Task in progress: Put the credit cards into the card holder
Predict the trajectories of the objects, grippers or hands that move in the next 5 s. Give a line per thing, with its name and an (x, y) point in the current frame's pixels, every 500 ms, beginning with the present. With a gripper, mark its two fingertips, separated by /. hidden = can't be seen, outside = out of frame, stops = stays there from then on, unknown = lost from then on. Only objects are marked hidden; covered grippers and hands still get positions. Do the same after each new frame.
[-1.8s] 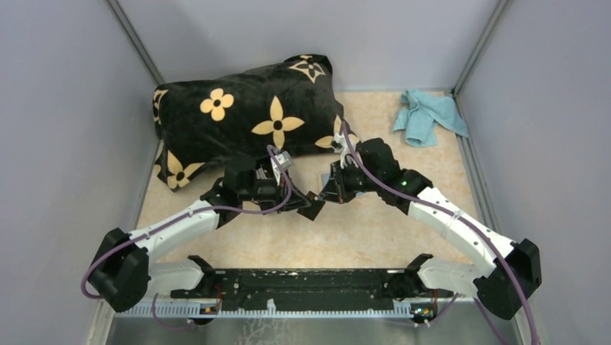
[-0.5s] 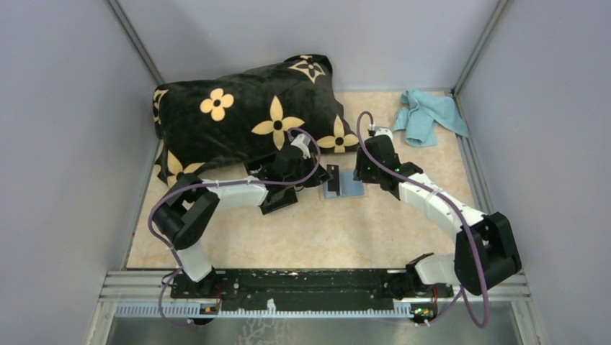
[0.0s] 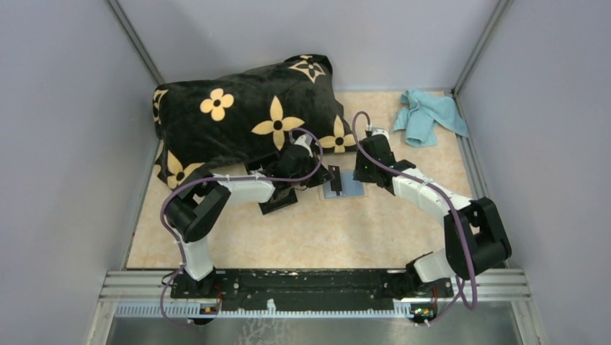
robot's right gripper: (355, 173)/(361, 174) (356, 177)/(361, 178) (359, 180)/(362, 181) (361, 183)/(363, 183) stops

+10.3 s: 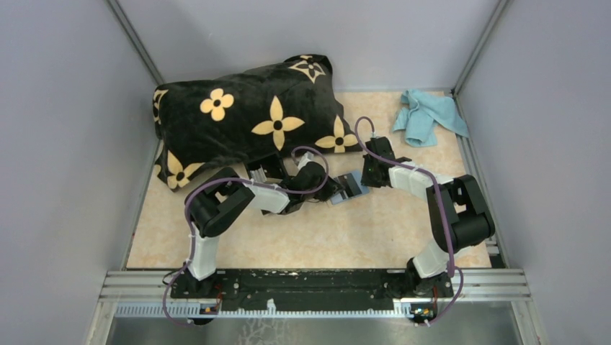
robot's left gripper: (344, 187)/(344, 187) (349, 187)/(352, 185) (342, 185)/(359, 175) (333, 169)/(353, 163) (289, 173)/(312, 172) (255, 193)/(276, 185) (243, 204)/(262, 192) (240, 205)/(257, 192) stops
robot's right gripper: (364, 183)/(365, 183) (364, 183)/(365, 183) (360, 183)/(369, 184) (355, 170)/(365, 170) (304, 153)/(315, 149) (265, 161)/(274, 157) (258, 167)/(266, 162) (262, 173)/(269, 170) (262, 173)/(265, 171) (256, 172)/(260, 171) (258, 175)/(260, 174)

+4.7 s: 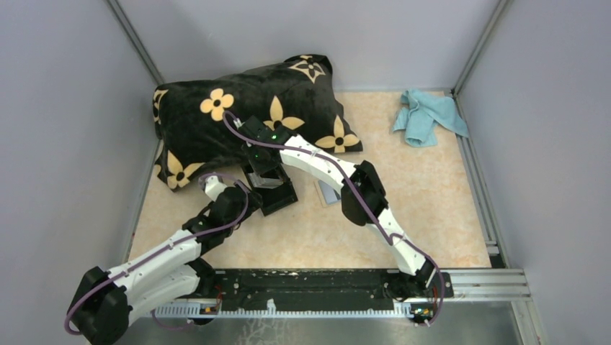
black credit card: (270, 181) (269, 181) (268, 181) (268, 181) (268, 181) (268, 179) (273, 176) (302, 188) (315, 206) (313, 211) (312, 213)
robot's left gripper: (243, 207)/(258, 195) (242, 207)/(257, 194) (241, 206)/(257, 194) (241, 205)/(256, 192) (240, 205)/(256, 193) (240, 203)/(255, 190) (242, 191)/(259, 180) (273, 176)/(289, 176) (300, 187)/(308, 195) (307, 195)/(310, 204) (310, 205)/(311, 209)
robot's right gripper: (256, 174)/(260, 173) (258, 175)/(260, 174) (257, 175)/(259, 174) (256, 175)/(259, 174) (258, 179)/(260, 178) (262, 172)/(262, 172) (273, 169)/(273, 169) (312, 178)/(312, 178) (321, 205)/(321, 205) stops

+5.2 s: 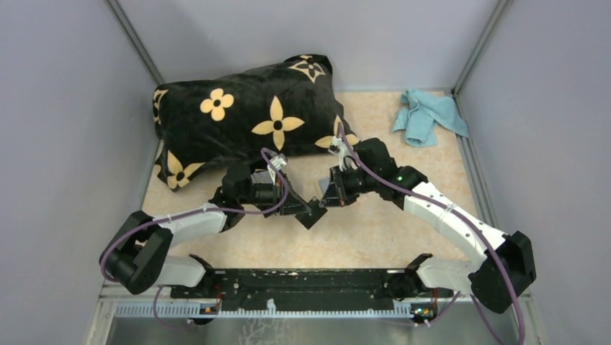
black credit card: (311, 213) (313, 203) (318, 196) (319, 190) stops
robot's left gripper: (311, 209)/(311, 209) (313, 203)/(313, 203) (317, 192)/(317, 192) (317, 184)/(317, 184) (315, 187)/(315, 187) stops
robot's right gripper: (319, 204)/(319, 204) (320, 199)/(325, 197) (336, 181)/(343, 180) (343, 182)/(350, 181) stops

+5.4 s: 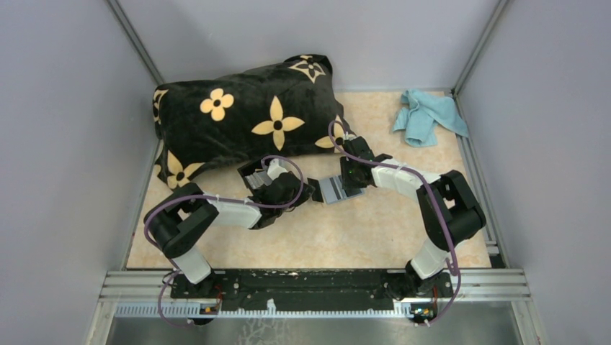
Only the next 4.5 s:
robot's right gripper: (344, 185)/(350, 185) (344, 186)/(350, 185) (344, 185)/(350, 185) (344, 185)/(350, 185) (344, 185)/(351, 185) (346, 184)/(352, 184) (350, 183)/(357, 183) (357, 180)/(363, 181) stops

